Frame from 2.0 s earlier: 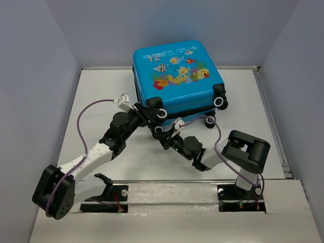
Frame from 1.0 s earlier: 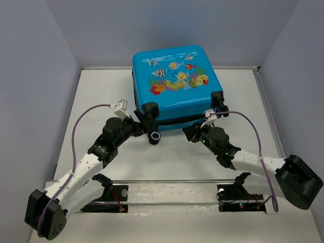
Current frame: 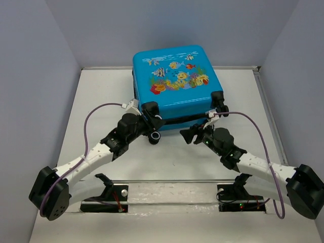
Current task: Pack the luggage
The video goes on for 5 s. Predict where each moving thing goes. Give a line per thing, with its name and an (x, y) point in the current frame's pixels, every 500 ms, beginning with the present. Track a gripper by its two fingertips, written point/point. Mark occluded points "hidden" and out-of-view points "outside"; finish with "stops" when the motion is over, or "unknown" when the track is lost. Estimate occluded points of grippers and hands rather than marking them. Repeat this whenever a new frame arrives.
blue fish-print suitcase: (176, 89) (169, 92) (165, 92) (162, 91) (159, 90) (163, 88) (157, 92) (154, 91) (150, 90) (147, 89) (144, 88)
robot's left gripper: (158, 123)/(164, 120) (140, 119)/(146, 115) (135, 119)/(141, 115) (135, 121)/(141, 118) (135, 123)/(141, 120) (147, 118)/(153, 115) (131, 122)/(137, 118) (124, 122)/(131, 118) (124, 122)/(131, 119) stops
robot's right gripper: (180, 130)/(190, 127) (190, 126)/(198, 125) (196, 126)/(203, 126) (195, 121)/(200, 120) (196, 117)/(196, 117) (149, 132)/(149, 132) (180, 124)/(180, 123) (184, 129)/(192, 126) (184, 121)/(188, 120) (186, 113)/(186, 113) (203, 102)/(203, 102)

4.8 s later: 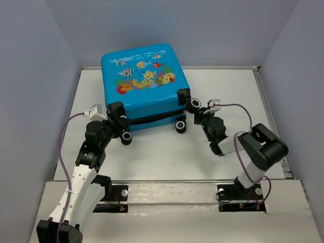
blue fish-print suitcase: (144, 88) (144, 89) (141, 89) (138, 88) (138, 88) (137, 88) (138, 88) (140, 88) (141, 87) (141, 87) (148, 84)
robot's left gripper: (123, 123)/(129, 119) (122, 123)/(128, 119) (120, 125)/(127, 121) (119, 125)/(126, 121) (119, 126)/(126, 121) (119, 126)/(126, 122) (124, 123)/(130, 119) (127, 123)/(133, 118) (127, 123)/(133, 119) (129, 123)/(135, 119) (145, 120)/(152, 115)
robot's right gripper: (194, 107)/(194, 107) (189, 109)/(194, 107) (179, 115)/(184, 111) (175, 113)/(179, 111) (178, 112)/(178, 112) (182, 112)/(182, 112) (148, 127)/(148, 127) (154, 132)/(154, 131) (159, 118)/(167, 114) (159, 118)/(161, 117) (146, 128)/(146, 128)

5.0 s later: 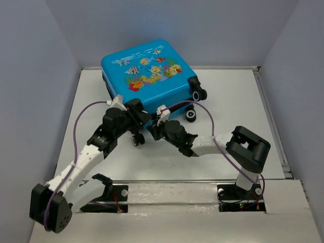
blue fish-print suitcase: (148, 84) (154, 88) (159, 92) (157, 92) (156, 93) stops
robot's left gripper: (145, 120)/(152, 115) (156, 122)/(162, 117) (147, 128)/(158, 124) (138, 125)/(149, 122) (134, 124)/(144, 120) (134, 124)/(144, 119) (128, 129)/(138, 124) (128, 129)/(138, 125) (126, 129)/(136, 124) (127, 128)/(137, 123) (124, 128)/(134, 122)
robot's right gripper: (146, 128)/(146, 128) (128, 142)/(129, 140) (155, 145)/(167, 136) (142, 129)/(155, 121) (134, 131)/(143, 124) (133, 131)/(140, 125) (138, 125)/(140, 123) (136, 125)/(145, 117) (132, 124)/(141, 116) (138, 131)/(149, 123) (127, 135)/(137, 124)

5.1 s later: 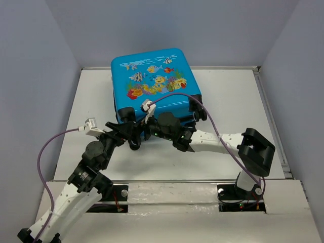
robot's left gripper: (123, 128)/(133, 121) (121, 125)/(129, 118) (124, 129)/(131, 125) (135, 138)/(139, 137) (135, 138)/(139, 137) (136, 135)/(139, 134) (130, 135)/(140, 132) (113, 127)/(127, 123) (126, 124)/(141, 120) (132, 123)/(143, 120) (135, 126)/(144, 123)
robot's right gripper: (125, 135)/(135, 123) (122, 132)/(130, 123) (139, 131)/(146, 125) (146, 127)/(153, 120) (134, 137)/(142, 129) (122, 128)/(130, 121) (143, 121)/(148, 120) (183, 103)/(192, 104) (195, 103)/(208, 103) (150, 131)/(159, 124) (137, 135)/(145, 127)

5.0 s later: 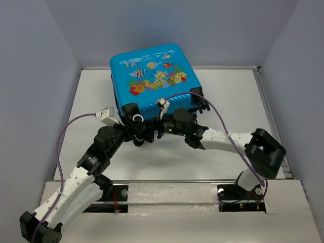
blue fish-print suitcase: (154, 88) (159, 84) (161, 83) stops
robot's left gripper: (135, 126)/(144, 123) (148, 123)/(155, 119) (153, 120)/(162, 117) (152, 116)/(159, 112) (144, 123)/(150, 121) (141, 133)/(146, 130) (141, 136)/(147, 133) (146, 136)/(151, 134) (155, 130)/(160, 128) (152, 126)/(160, 124) (151, 121)/(151, 121)
robot's right gripper: (137, 135)/(145, 127) (149, 131)/(160, 122) (156, 127)/(170, 119) (149, 120)/(162, 113) (154, 111)/(157, 109) (152, 122)/(164, 115) (150, 124)/(164, 116) (155, 122)/(166, 112) (153, 124)/(163, 113) (155, 125)/(165, 114) (157, 130)/(162, 125)

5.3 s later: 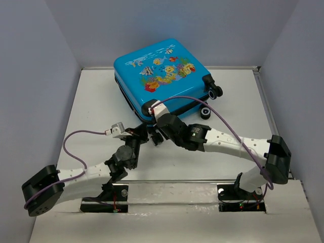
robot's left gripper: (145, 122)/(145, 122) (144, 122)/(149, 120) (155, 123)/(163, 121) (158, 122)/(163, 121) (159, 122)/(162, 121) (158, 122)/(160, 122) (159, 122)/(160, 122) (163, 126)/(164, 127) (162, 124)/(163, 125) (148, 133)/(150, 132) (154, 129)/(162, 128)
robot's right gripper: (162, 126)/(166, 123) (159, 135)/(174, 129) (167, 124)/(179, 122) (163, 126)/(172, 124) (159, 120)/(165, 120) (159, 116)/(165, 117) (156, 117)/(161, 119) (152, 118)/(156, 120) (152, 117)/(155, 119) (150, 115)/(156, 116) (147, 117)/(156, 115)

